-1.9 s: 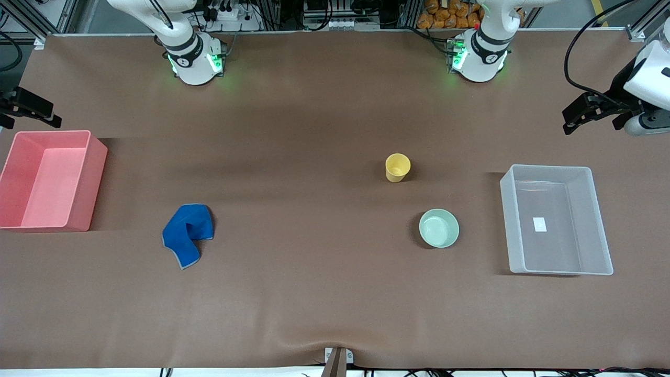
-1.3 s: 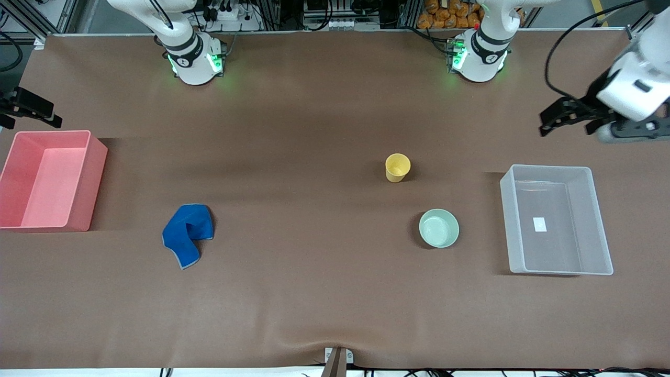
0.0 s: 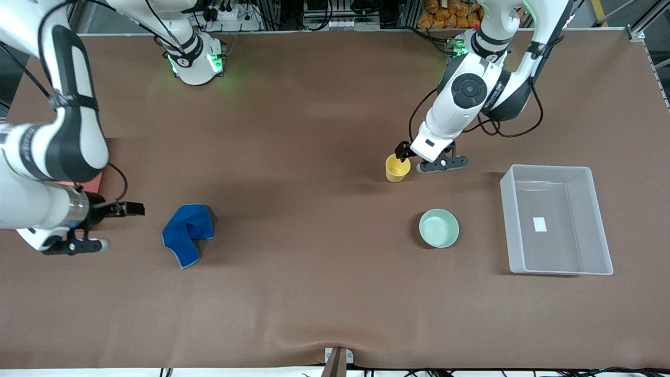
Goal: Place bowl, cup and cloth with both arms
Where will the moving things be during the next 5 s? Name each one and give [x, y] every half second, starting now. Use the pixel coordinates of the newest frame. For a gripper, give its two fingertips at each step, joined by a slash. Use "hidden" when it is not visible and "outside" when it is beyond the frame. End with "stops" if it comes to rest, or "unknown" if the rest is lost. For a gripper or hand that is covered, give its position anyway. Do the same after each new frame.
yellow cup: [397, 168] [397, 168] [395, 168] [416, 175] [482, 187] [538, 191] [548, 190] [541, 189] [534, 188] hidden hidden
blue cloth: [187, 234] [187, 234] [187, 234] [187, 234] [187, 234] [187, 234] [186, 234] [183, 236] [179, 235] [156, 219] [131, 203]
robot's left gripper: [402, 160]/[430, 156] [397, 163]/[417, 161] [403, 163]/[406, 163] [417, 171]/[418, 171] [498, 186]/[499, 186] [561, 191]/[562, 191] [559, 190]/[560, 190] [549, 190]/[549, 190] [549, 195]/[566, 200] [549, 200]/[581, 207] [480, 205]/[511, 205]
robot's right gripper: [110, 214]/[142, 211] [140, 233]/[171, 230] [157, 235]/[187, 234] [164, 239]/[193, 238] [168, 237]/[194, 237] [180, 238]/[186, 238] [182, 239]/[182, 239] [173, 242]/[174, 242] [157, 229]/[158, 229] [131, 207]/[132, 208] [102, 194]/[103, 194]

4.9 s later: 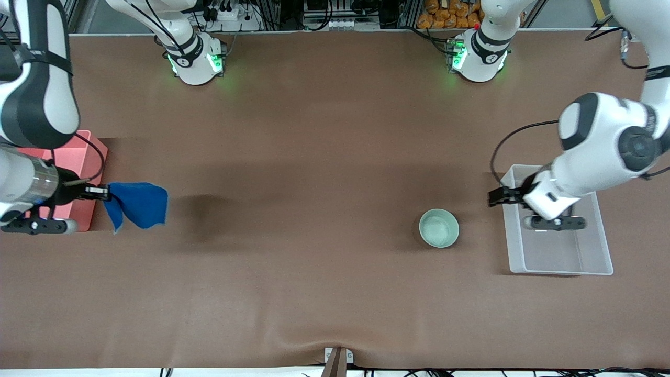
mint green bowl: [439, 228] [439, 228] [439, 228] [439, 226] [437, 224] [478, 231] [521, 237] [567, 227] [566, 224] [557, 224] [551, 229]
blue cloth: [136, 205] [105, 190] [76, 172] [25, 159] [4, 137] [2, 145] [0, 153] [8, 166] [31, 183] [45, 199] [51, 202]
robot's left gripper: [490, 204]/[521, 205] [456, 211]/[484, 207] [439, 216]/[465, 210] [443, 216]/[455, 213] [452, 221]/[453, 221] [477, 230]/[477, 229] [539, 237]/[540, 237] [589, 230]/[590, 230] [585, 227]/[586, 228] [573, 228]/[574, 229] [567, 233]/[582, 236]
robot's right gripper: [108, 196]/[109, 196] [73, 180]/[74, 180] [42, 162]/[42, 162] outside outside outside outside outside outside [24, 198]/[25, 198] [40, 203]/[41, 203]

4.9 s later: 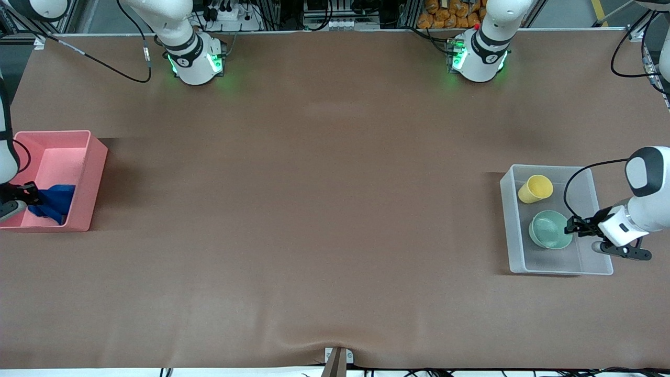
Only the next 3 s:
robot's left gripper: [567, 232]/[578, 234] [565, 226]/[599, 229] [548, 201]/[589, 199] [563, 174]/[609, 172] [554, 170]/[602, 167] [573, 152]/[622, 148] [563, 138]/[610, 135]
robot's right gripper: [39, 202]/[39, 202] [34, 209]/[47, 202] [3, 208]/[37, 195] [39, 193]/[78, 187] [55, 159]/[97, 158] [18, 126]/[60, 128] [20, 126]/[63, 127]

